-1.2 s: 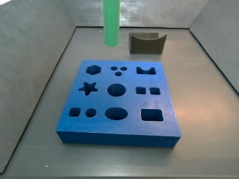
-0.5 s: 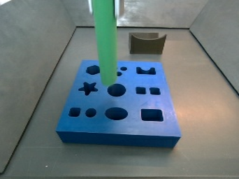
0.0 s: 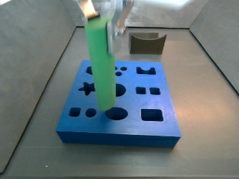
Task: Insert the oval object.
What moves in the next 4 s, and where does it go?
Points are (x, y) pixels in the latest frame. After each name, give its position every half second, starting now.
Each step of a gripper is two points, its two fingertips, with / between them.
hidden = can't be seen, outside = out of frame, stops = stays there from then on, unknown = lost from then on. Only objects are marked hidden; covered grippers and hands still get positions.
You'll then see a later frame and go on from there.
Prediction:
green oval peg: (103, 67) (101, 79) (105, 81) (107, 81) (109, 82) (110, 85) (112, 88) (113, 105) (114, 116)
robot gripper: (94, 43)/(115, 53) (97, 58)/(111, 70) (103, 61)/(114, 73) (107, 60)/(112, 74) (110, 62)/(110, 75) (111, 65)/(111, 79) (113, 69)/(112, 83) (114, 91)/(112, 105) (114, 104)/(112, 118)

